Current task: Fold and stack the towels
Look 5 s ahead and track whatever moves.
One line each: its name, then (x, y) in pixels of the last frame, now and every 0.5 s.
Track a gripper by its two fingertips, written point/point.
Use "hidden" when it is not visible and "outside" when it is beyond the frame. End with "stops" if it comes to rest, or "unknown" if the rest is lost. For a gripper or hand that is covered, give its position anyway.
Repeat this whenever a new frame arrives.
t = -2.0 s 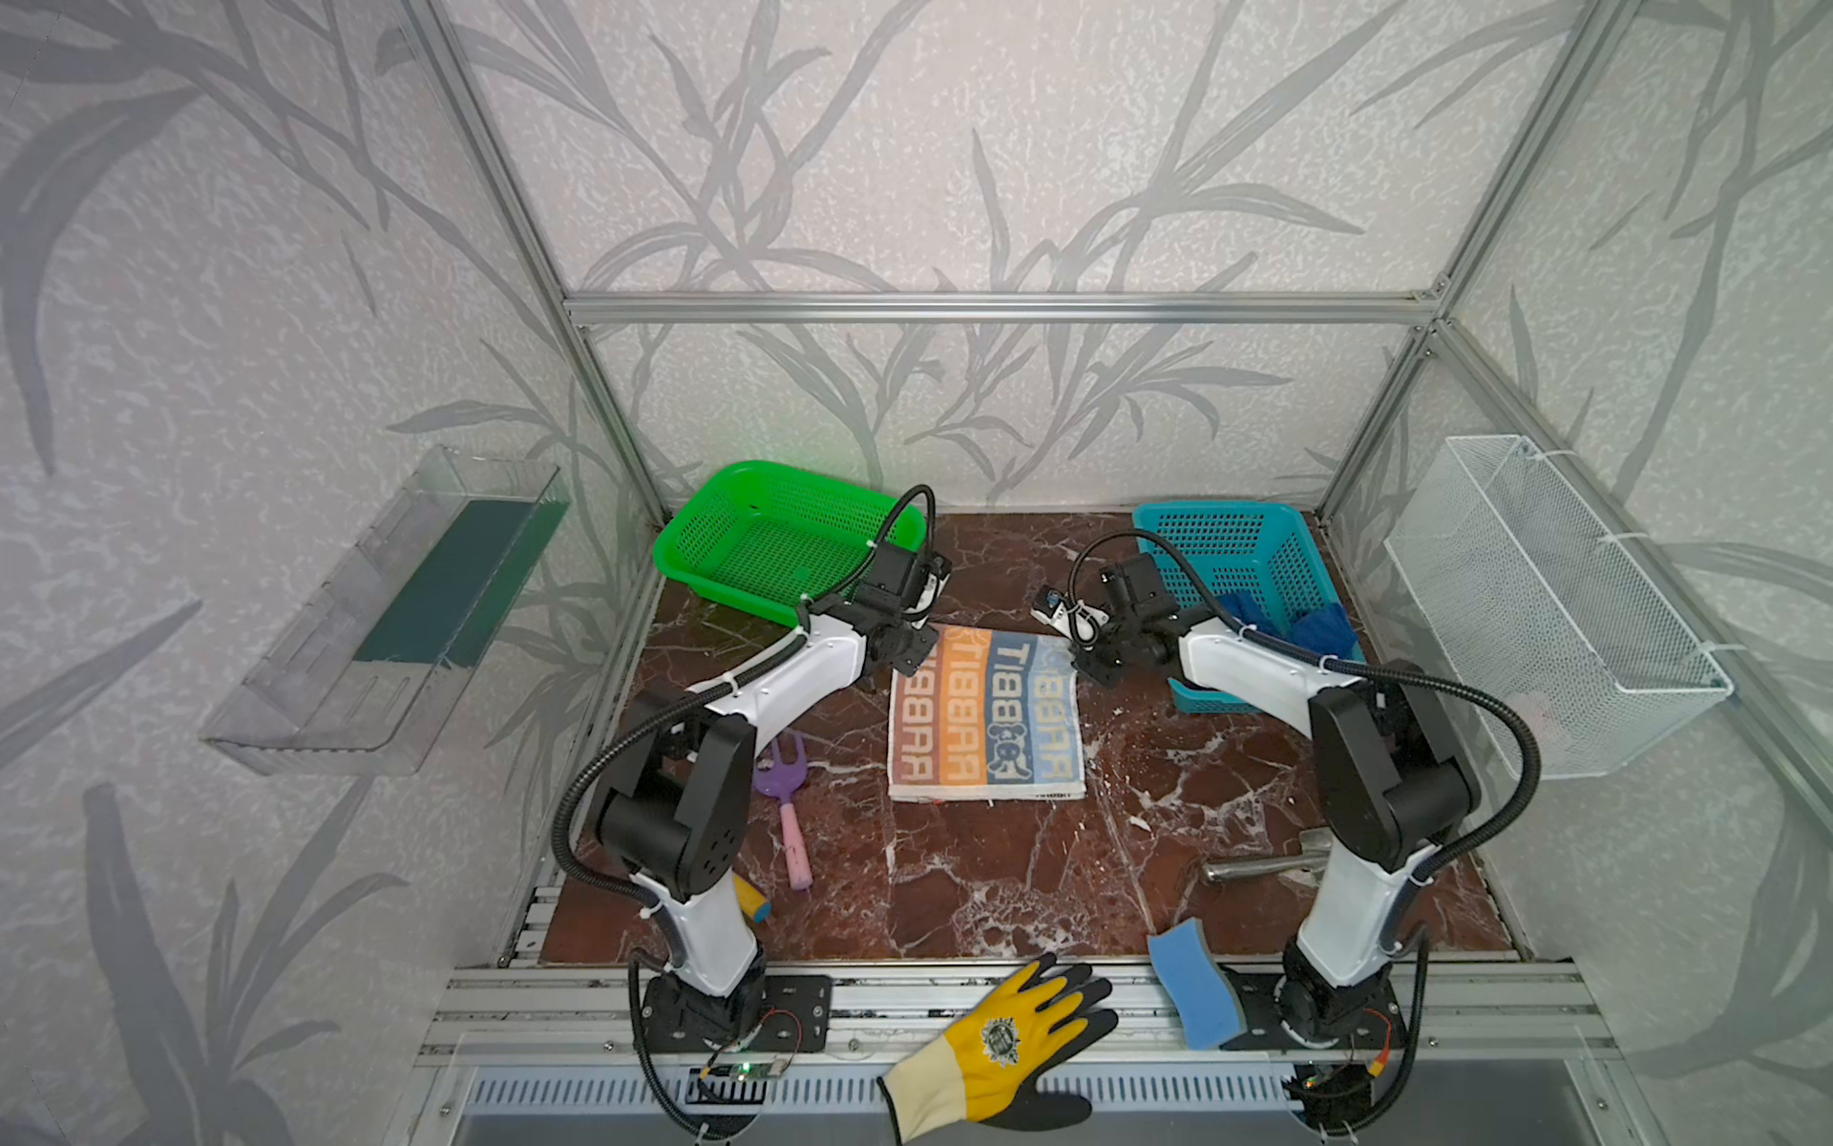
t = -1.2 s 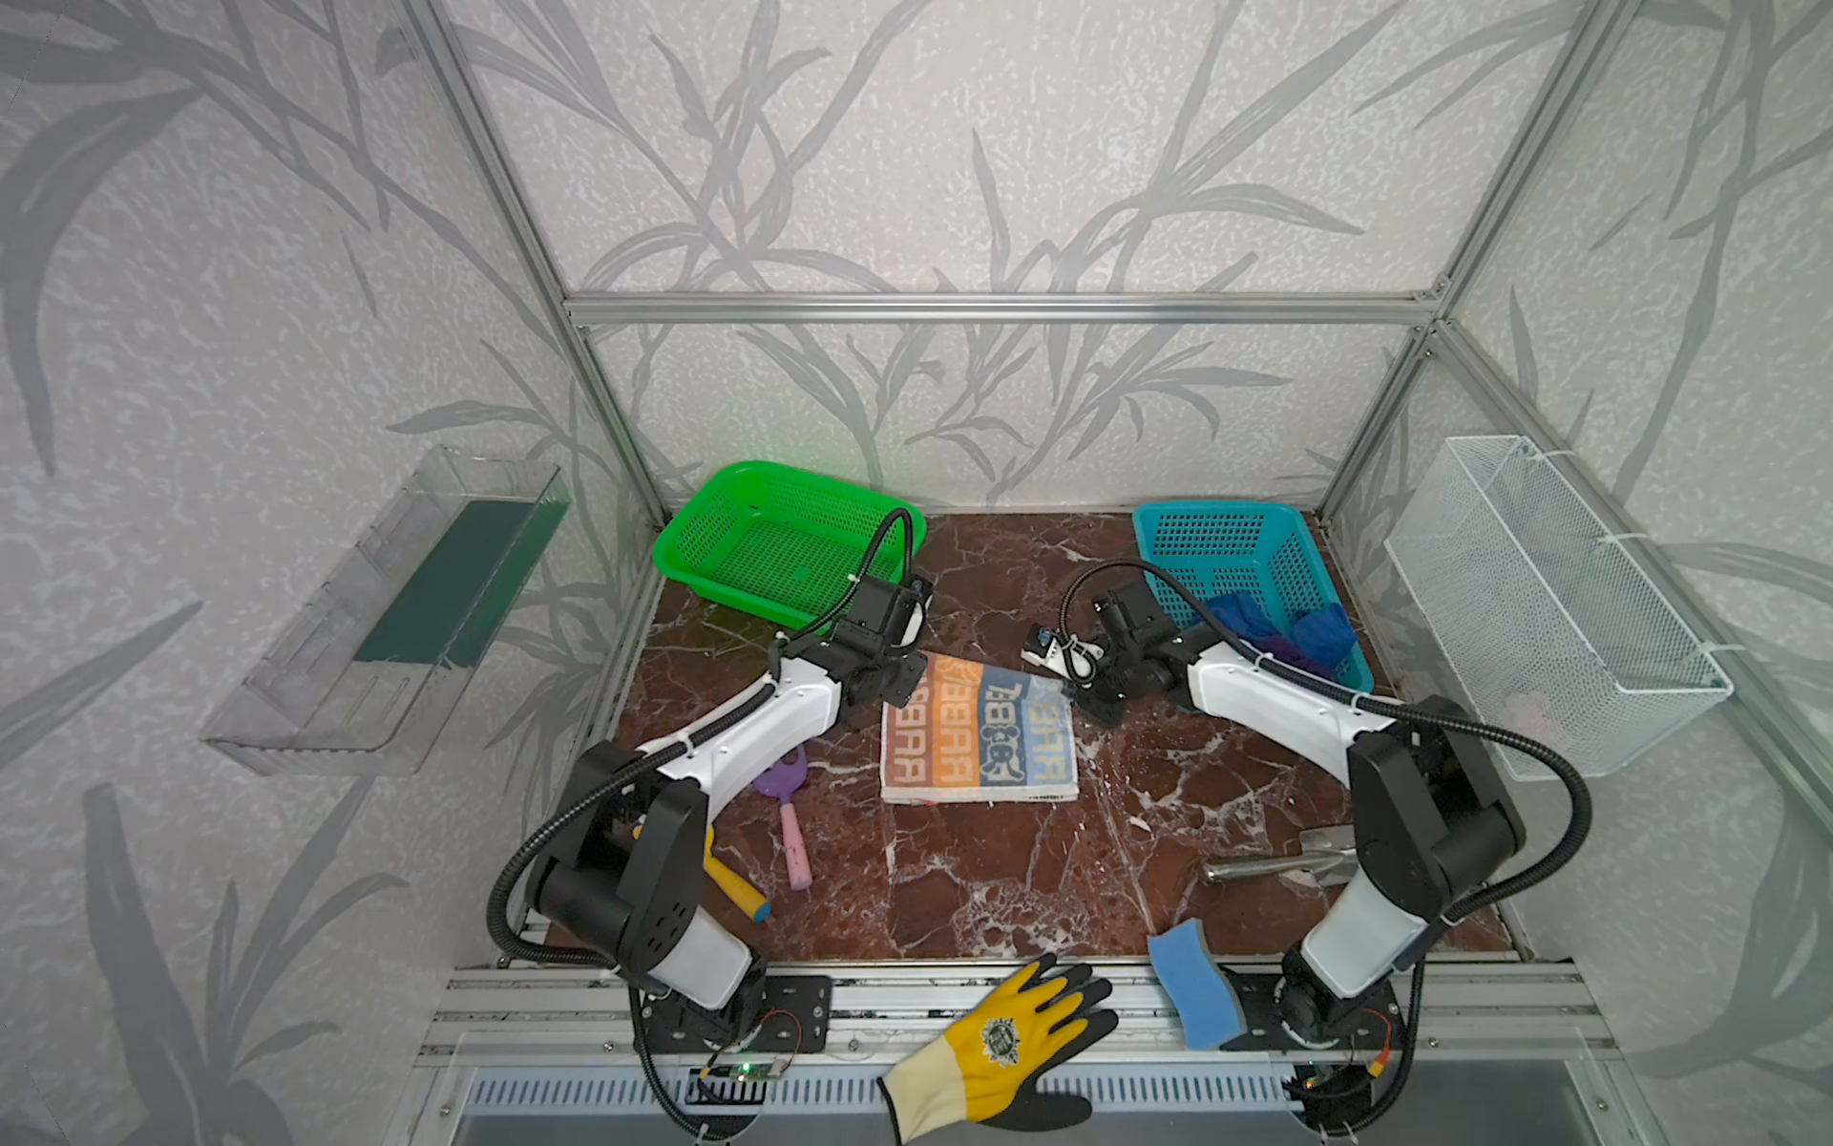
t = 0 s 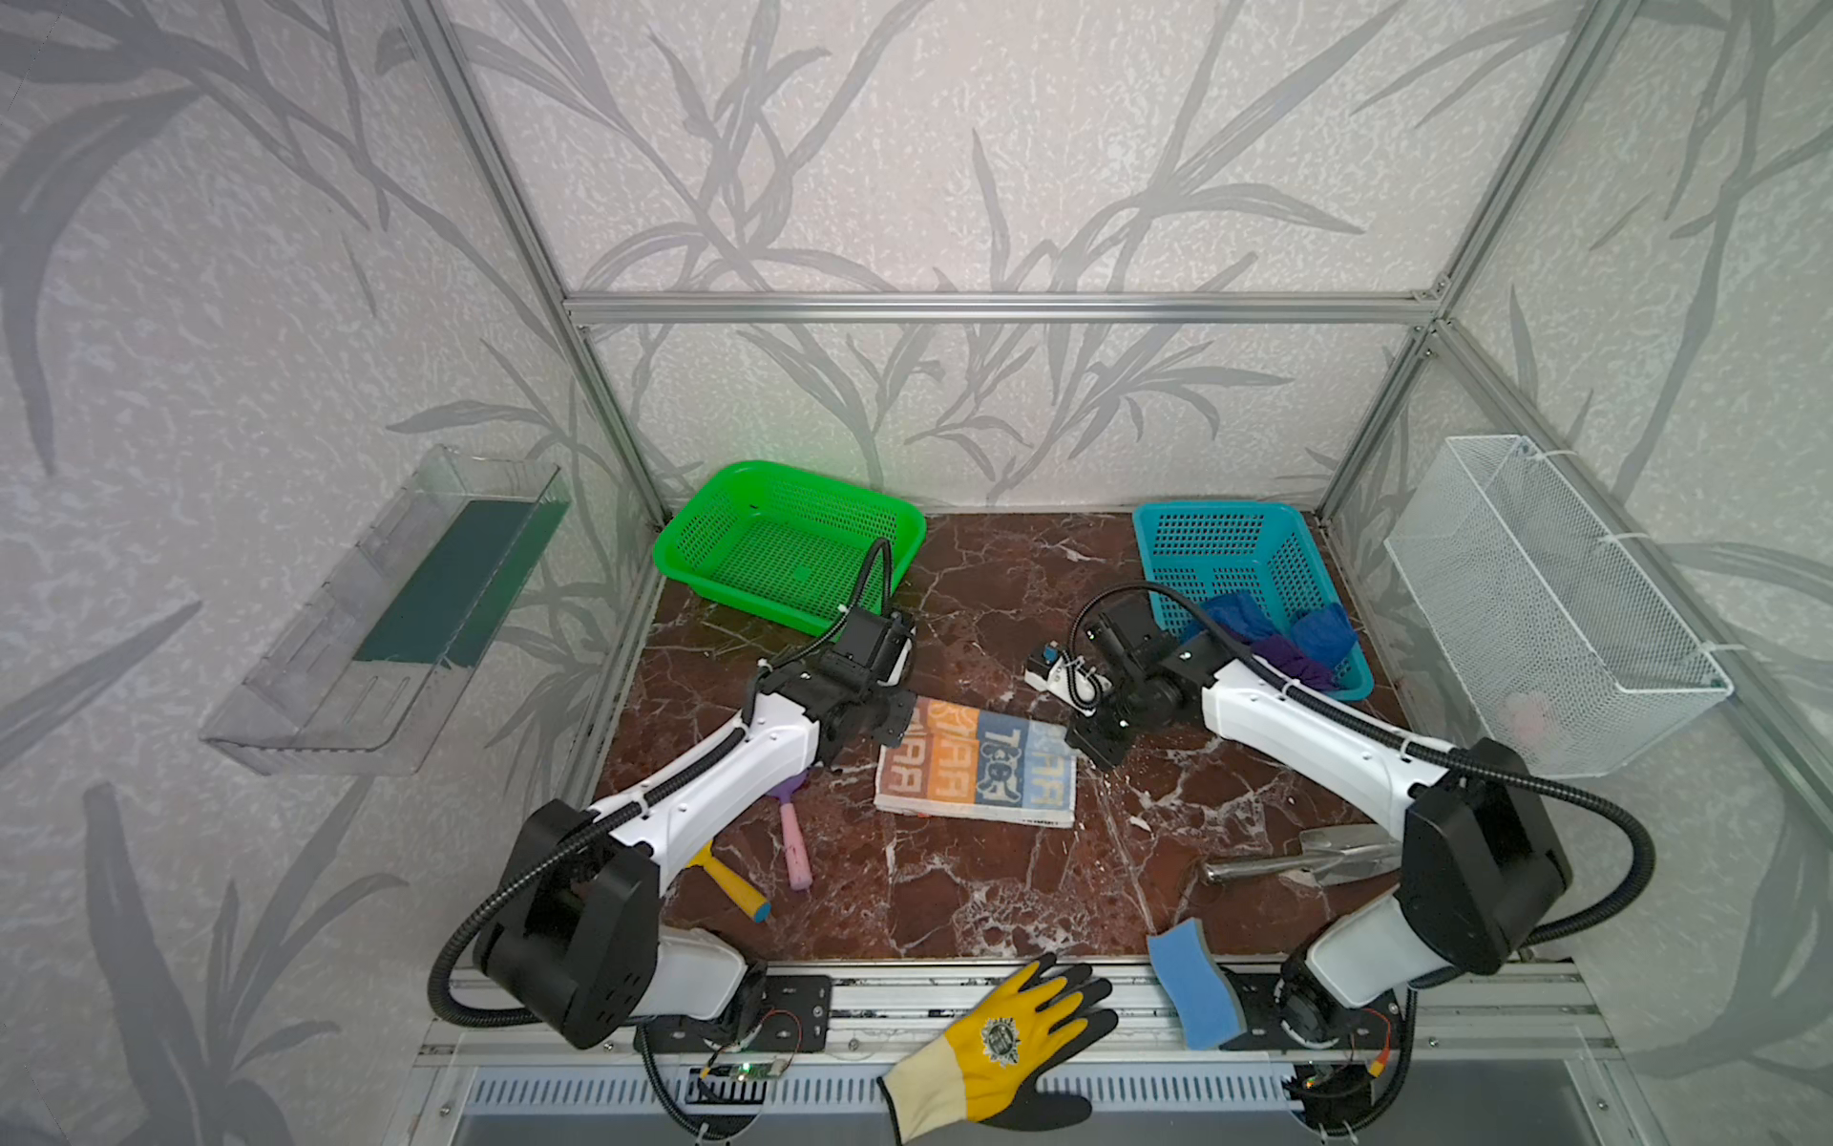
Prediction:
left gripper: (905, 702)/(914, 705) (899, 733)/(908, 733) (899, 760)/(908, 757) (899, 774)/(908, 771) (894, 784)/(903, 779) (904, 785)/(909, 753) (914, 779)/(914, 731) stops
right gripper: (1071, 733)/(1074, 725) (1066, 753)/(1068, 745) (1061, 773)/(1064, 764) (1060, 785)/(1063, 776) (1065, 809)/(1068, 801) (1064, 806)/(1053, 780) (1059, 808)/(1040, 772) (1052, 796)/(1036, 763) (1048, 765)/(1034, 733) stops

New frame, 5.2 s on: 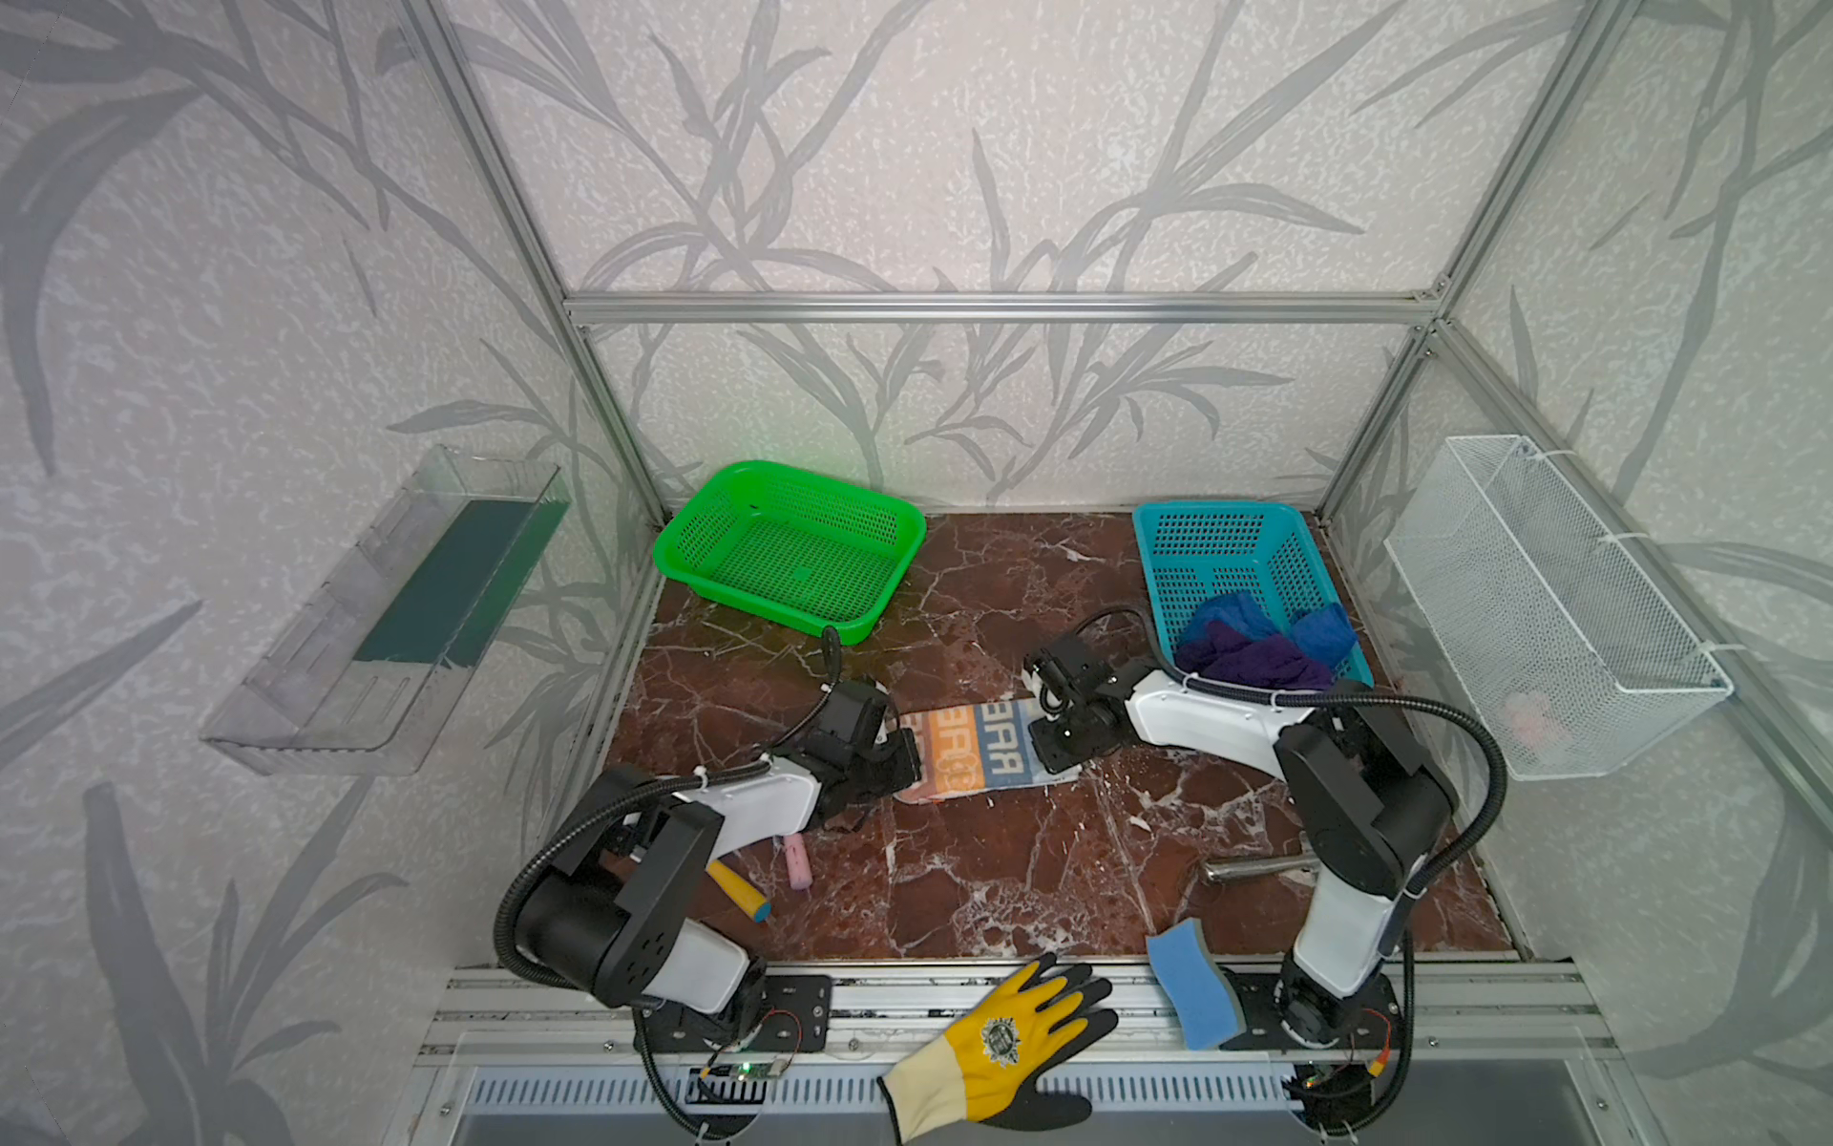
striped lettered towel: (982, 751) (981, 718) (963, 654) (923, 590) (886, 571) (849, 565) (827, 580) (818, 576) (810, 572) (803, 568) (795, 565)
left gripper: (916, 771)/(911, 745) (923, 707)/(928, 694) (917, 616)/(928, 611) (892, 551)/(904, 548) (842, 539)/(853, 533) (801, 544)/(813, 538) (790, 565)/(806, 556) (774, 559)/(795, 551) (794, 579)/(816, 565) (866, 638)/(886, 609) (939, 696)/(957, 653)
right gripper: (1048, 765)/(1034, 733) (1065, 774)/(1047, 737) (1074, 775)/(1051, 735) (1067, 780)/(1044, 740) (1055, 787)/(1034, 747) (1039, 786)/(1017, 746) (1024, 791)/(1003, 751) (1019, 793)/(999, 753) (1042, 772)/(1030, 739) (1105, 720)/(1114, 701) (1168, 667)/(1198, 664)

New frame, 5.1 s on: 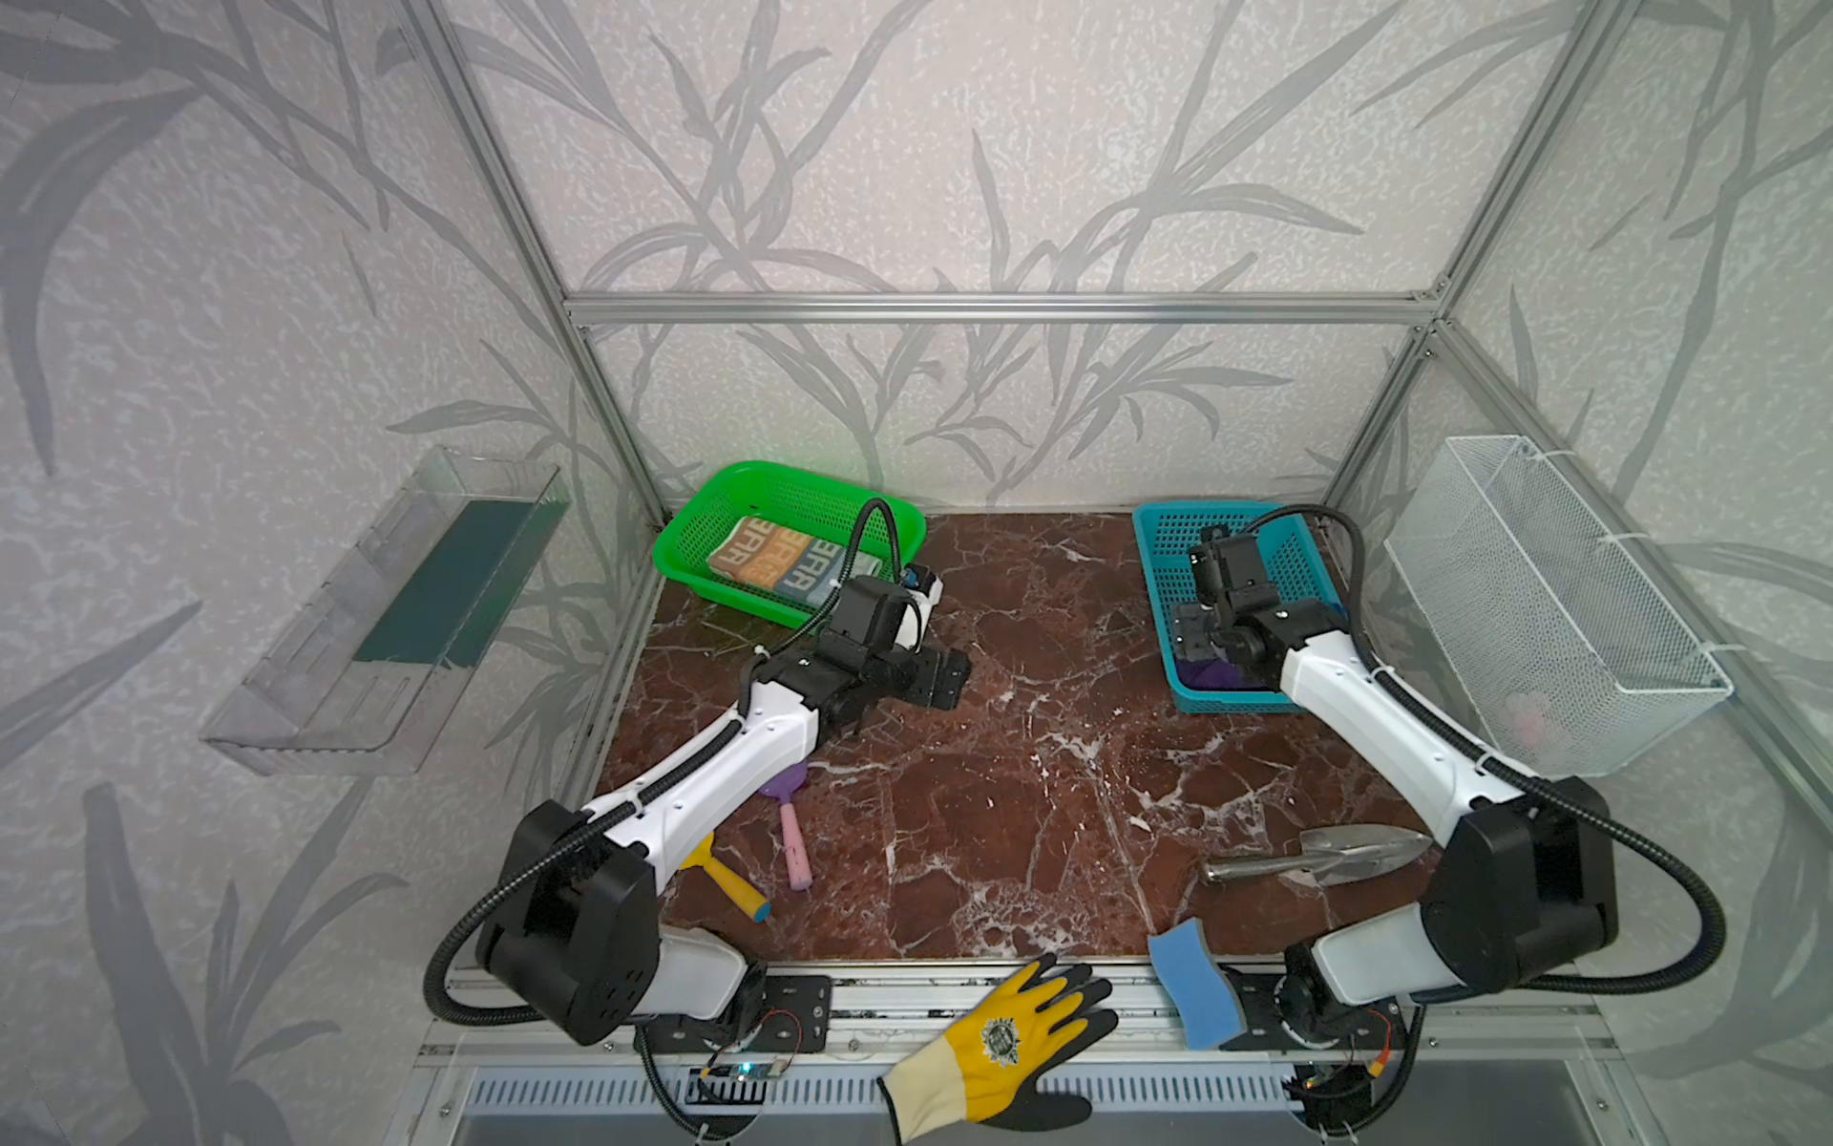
purple towel: (1257, 659) (1257, 659) (1254, 658) (1229, 642) (1160, 633) (1044, 696) (1035, 712) stops
left gripper: (954, 708)/(971, 662) (959, 712)/(976, 666) (961, 715)/(978, 669) (958, 715)/(976, 669) (951, 716)/(968, 670) (928, 726)/(945, 680) (941, 758)/(959, 710) stops
right gripper: (1180, 656)/(1214, 656) (1217, 662)/(1253, 665) (1212, 656)/(1238, 658) (1199, 605)/(1209, 603) (1147, 565)/(1149, 554) (1078, 613)/(1078, 601) (1031, 635)/(1029, 624) (1005, 647)/(1002, 633) (1094, 756)/(1074, 728) (1076, 803)/(1053, 777) (1069, 800)/(1050, 781)

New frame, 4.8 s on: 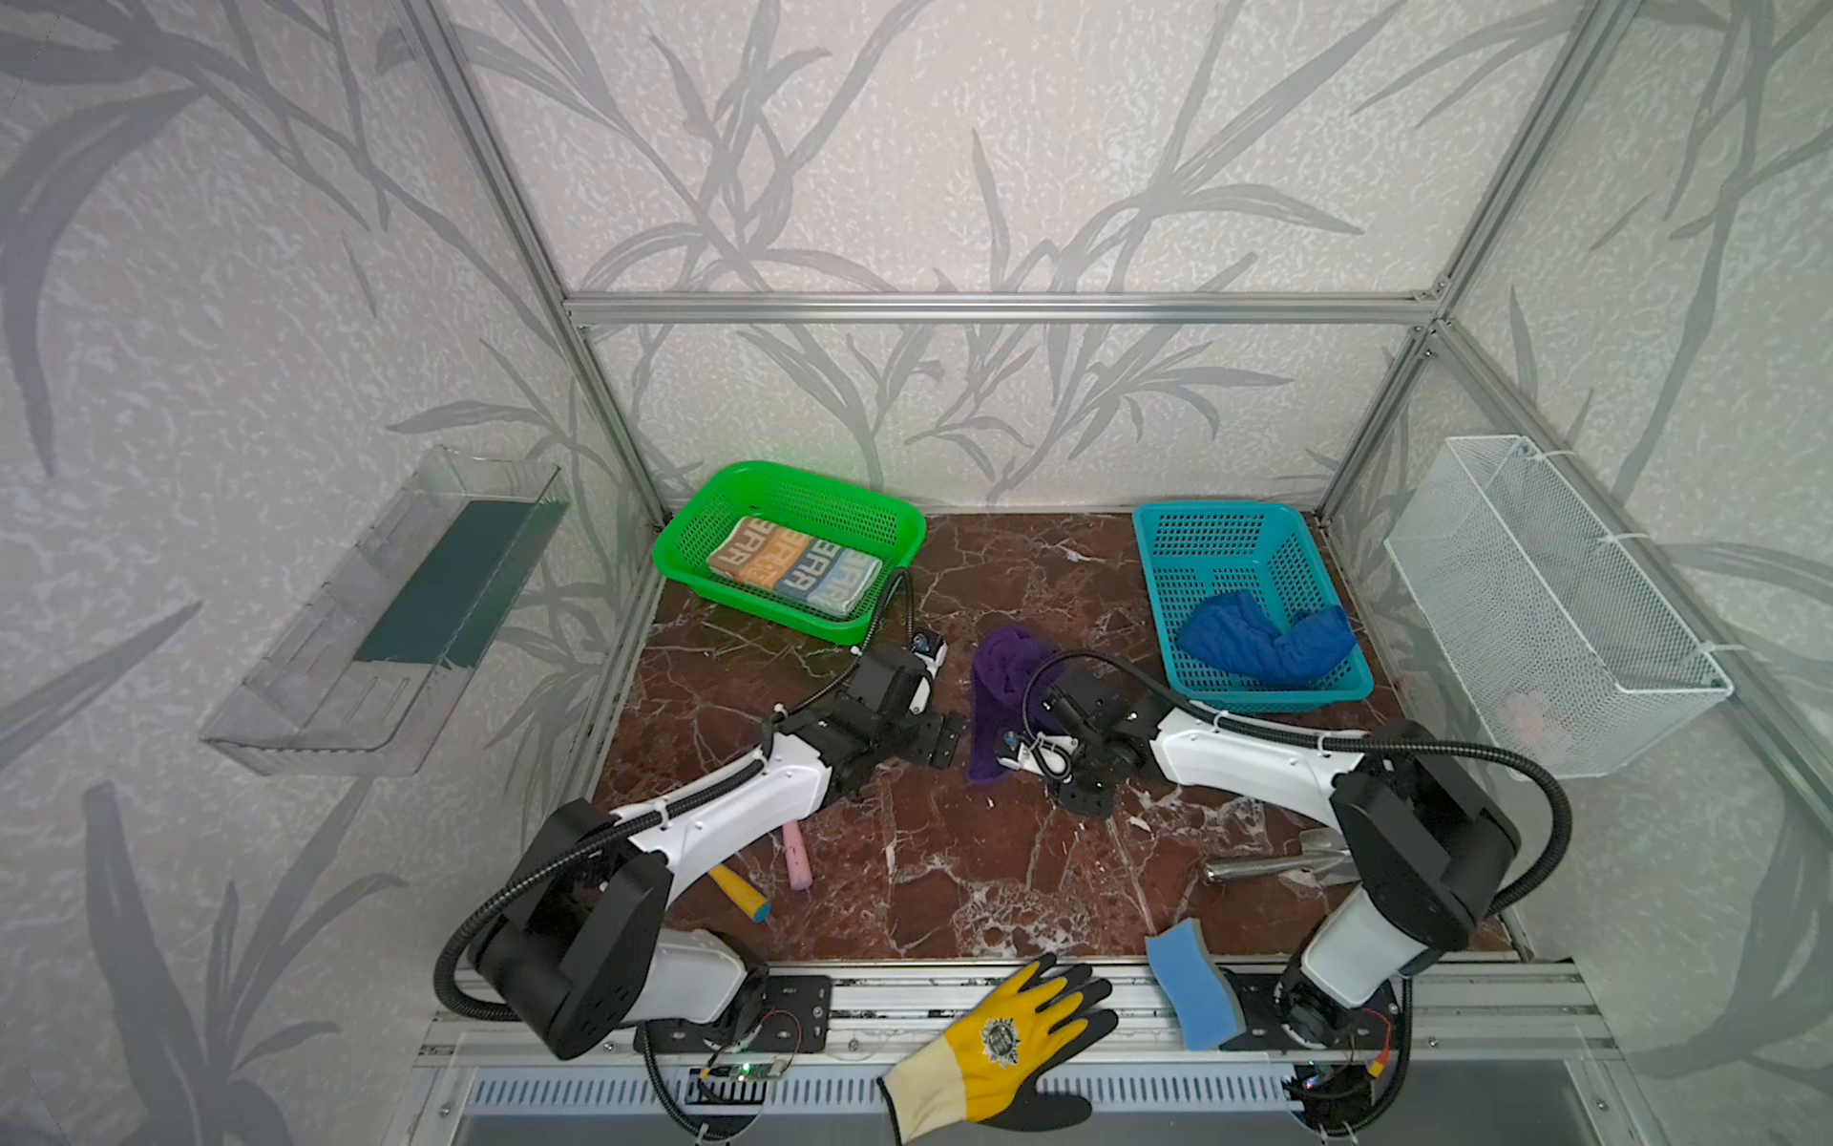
purple towel: (1034, 711) (1034, 711) (1034, 711) (1032, 705) (1032, 701) (1037, 698) (1040, 696) (1040, 696) (1040, 689) (1024, 633) (1008, 580)
left gripper: (948, 765)/(965, 719) (945, 765)/(965, 719) (942, 762)/(959, 719) (942, 780)/(961, 739) (944, 796)/(969, 759) (950, 804)/(982, 769) (949, 796)/(978, 761) (952, 778)/(972, 756) (951, 731)/(962, 719) (944, 572)/(952, 563) (923, 449)/(931, 440)
right gripper: (1074, 805)/(1051, 782) (1063, 794)/(1048, 779) (1045, 759)/(1040, 748) (1051, 691)/(1049, 680) (1055, 647)/(1055, 635) (1062, 643)/(1062, 631) (1073, 636)/(1073, 624) (1083, 634)/(1083, 623) (1103, 617)/(1103, 606) (1130, 547)/(1130, 536) (1155, 480)/(1155, 470)

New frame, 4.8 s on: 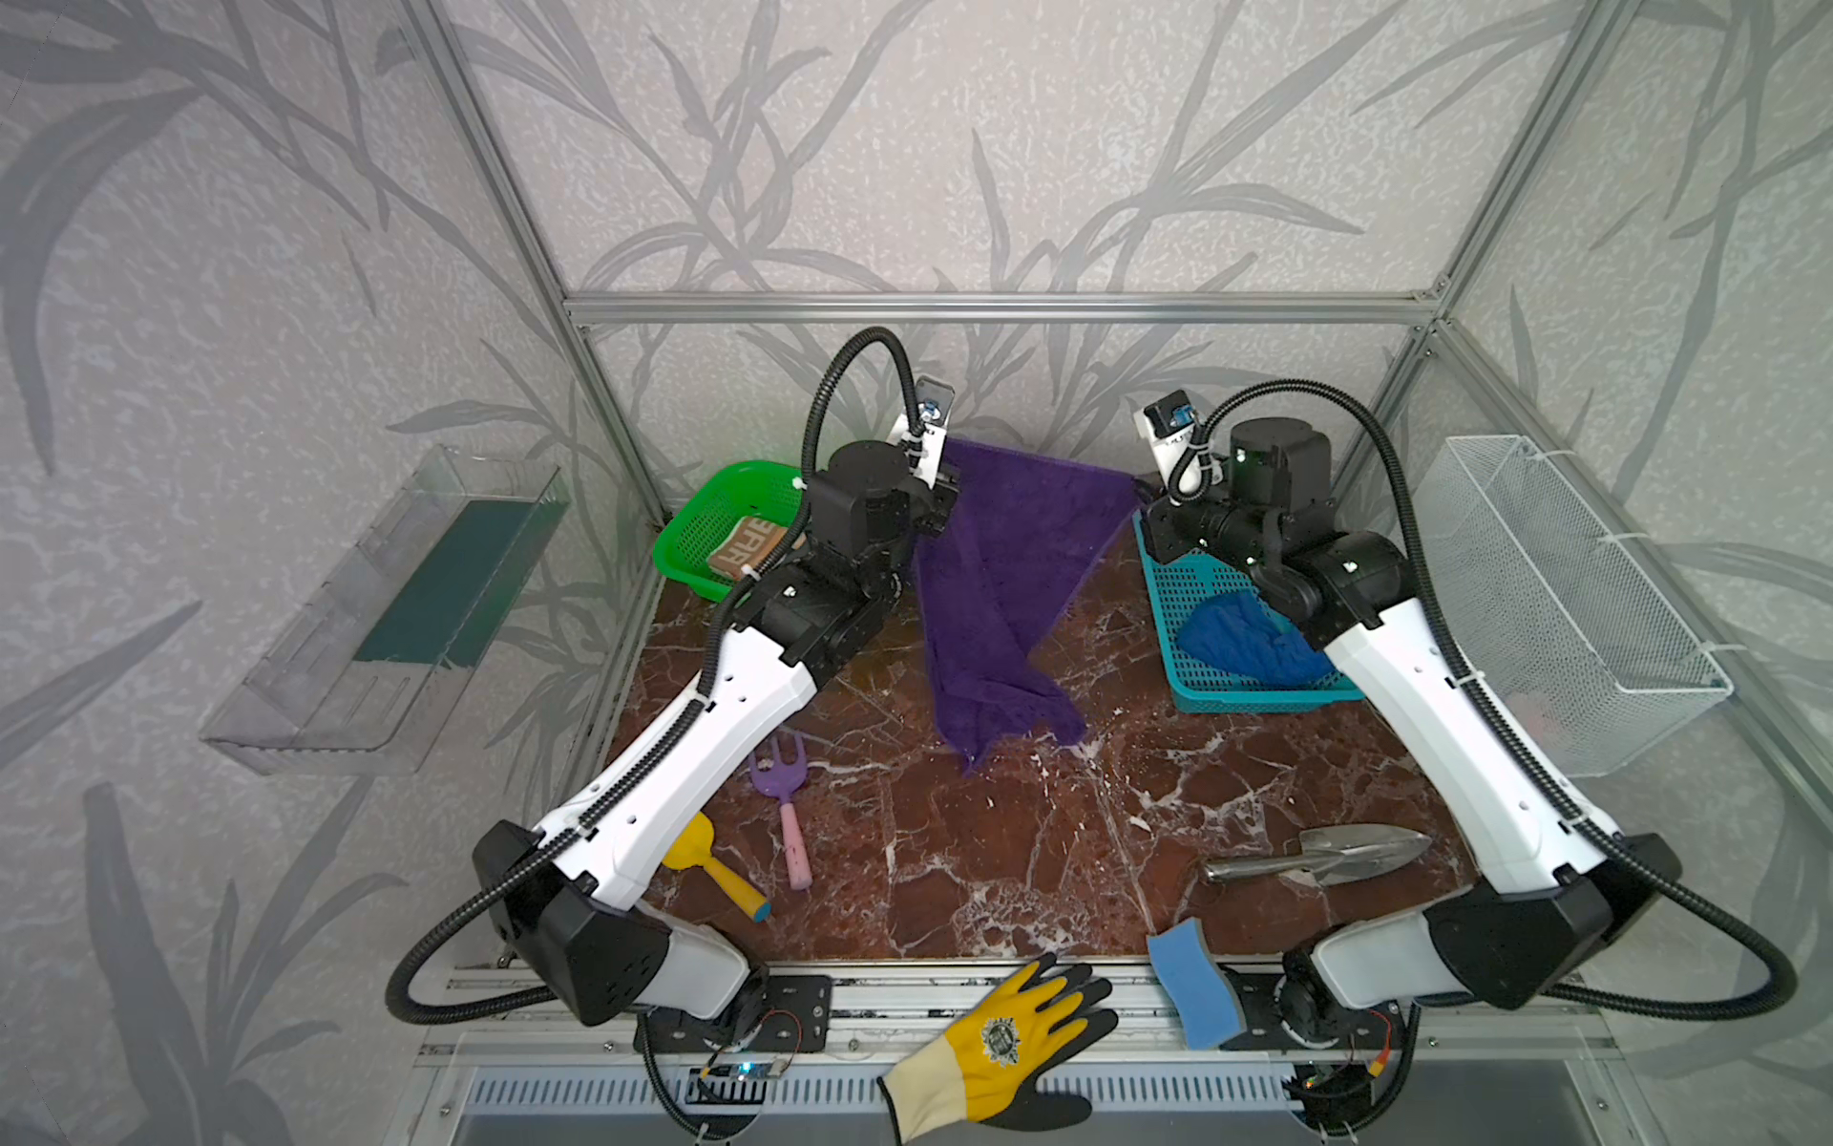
purple towel: (1008, 584) (1008, 573) (1040, 619) (1025, 668) (1025, 678) (1005, 674) (991, 685) (992, 709) (995, 731) (998, 743) (1001, 752)
left gripper: (939, 450)/(948, 441) (899, 447)/(905, 438) (876, 513)/(879, 504) (872, 516)/(875, 507) (891, 512)/(896, 504) (902, 501)/(909, 495) (911, 516)/(920, 510) (921, 567)/(929, 562) (921, 630)/(930, 624) (916, 693)/(925, 685) (916, 743)/(924, 735)
right gripper: (1143, 493)/(1143, 481) (1174, 461)/(1174, 453) (1232, 501)/(1234, 490) (1224, 502)/(1226, 490) (1182, 499)/(1185, 489) (1129, 500)/(1130, 492) (1105, 519)/(1105, 510) (1103, 565)/(1103, 556) (1104, 624)/(1104, 615) (1107, 685)/(1107, 676) (1108, 737)/(1108, 728)

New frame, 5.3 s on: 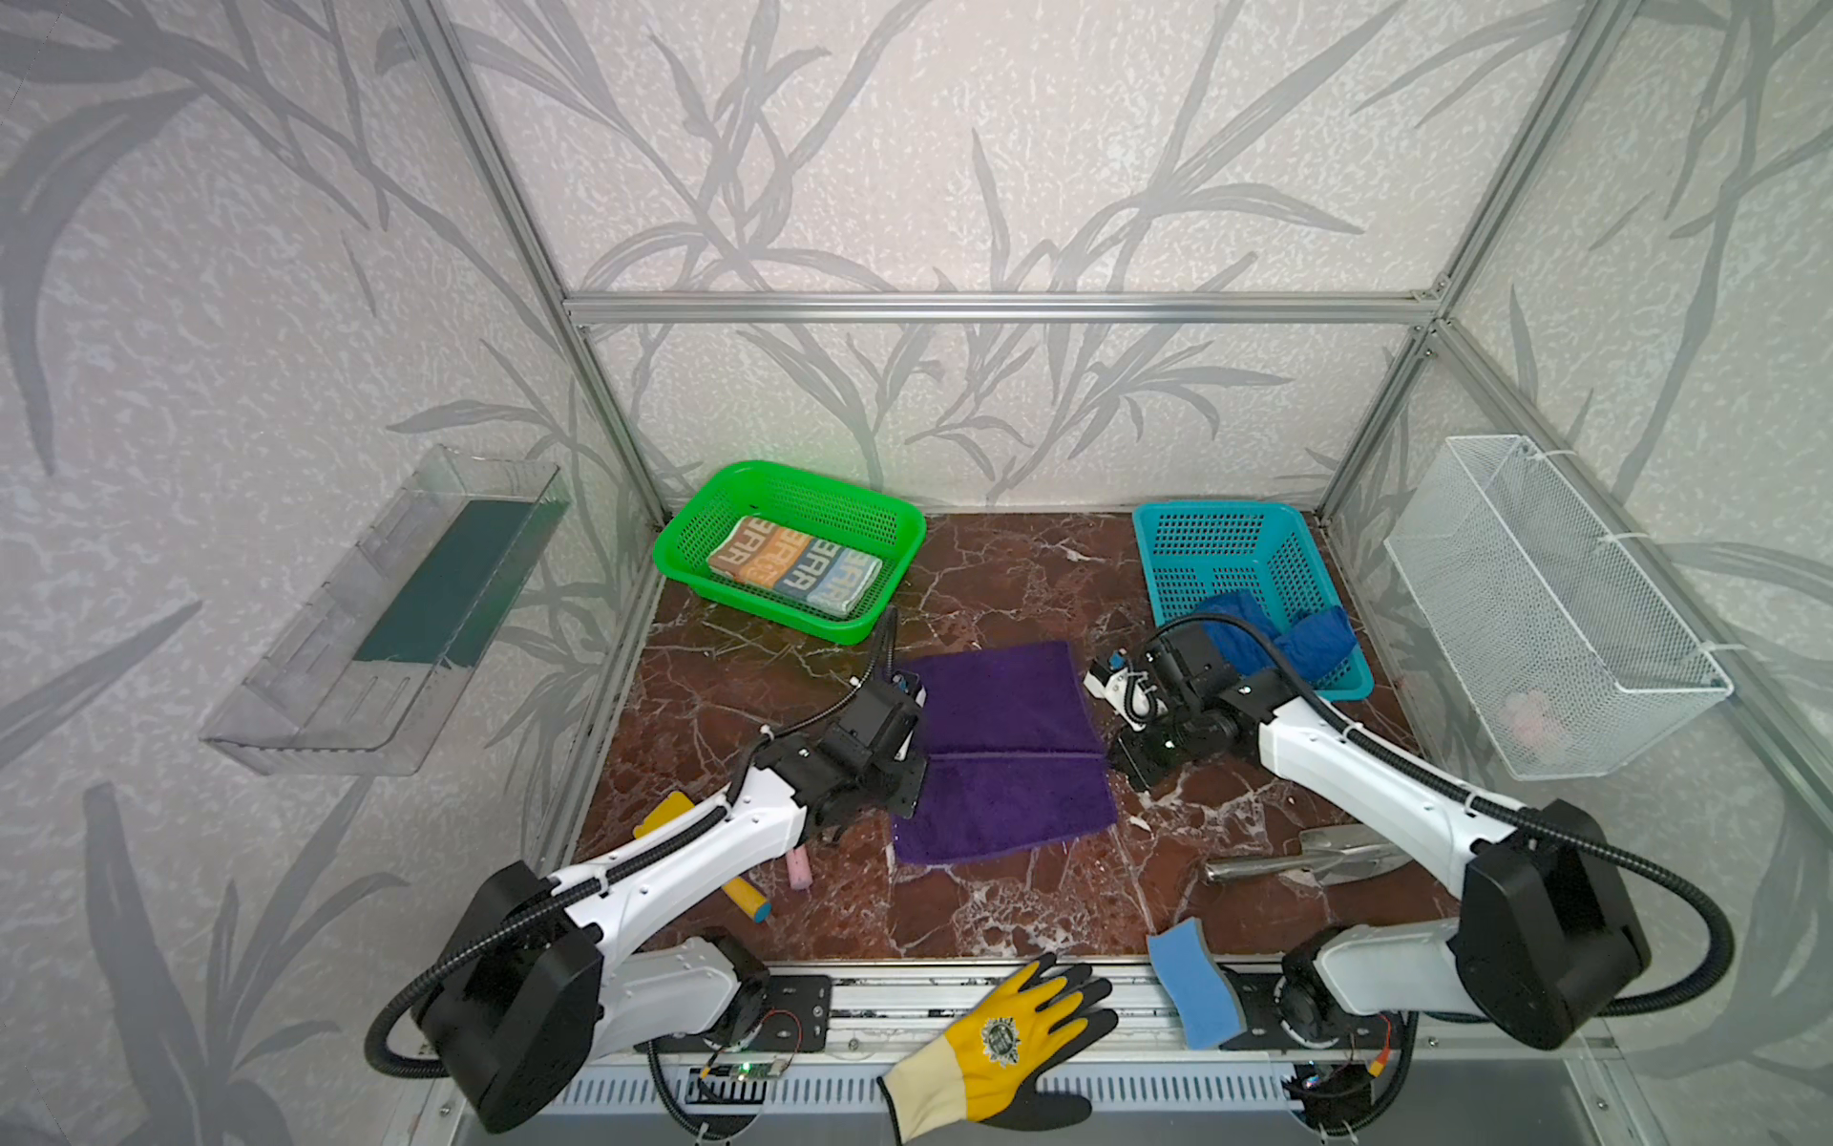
left gripper: (919, 762)/(928, 753) (919, 788)/(928, 779) (919, 784)/(928, 775) (922, 794)/(930, 785) (920, 822)/(929, 814) (919, 845)/(927, 830) (914, 876)/(924, 825) (915, 836)/(922, 791) (926, 724)/(941, 683) (901, 683)/(927, 670) (888, 685)/(914, 685)
right gripper: (1108, 759)/(1108, 751) (1114, 791)/(1111, 782) (1114, 787)/(1111, 778) (1113, 795)/(1110, 786) (1110, 817)/(1107, 806) (1111, 830)/(1105, 816) (1123, 821)/(1097, 789) (1104, 780)/(1081, 747) (1091, 703)/(1068, 674) (1083, 672)/(1058, 651) (1086, 670)/(1060, 653)

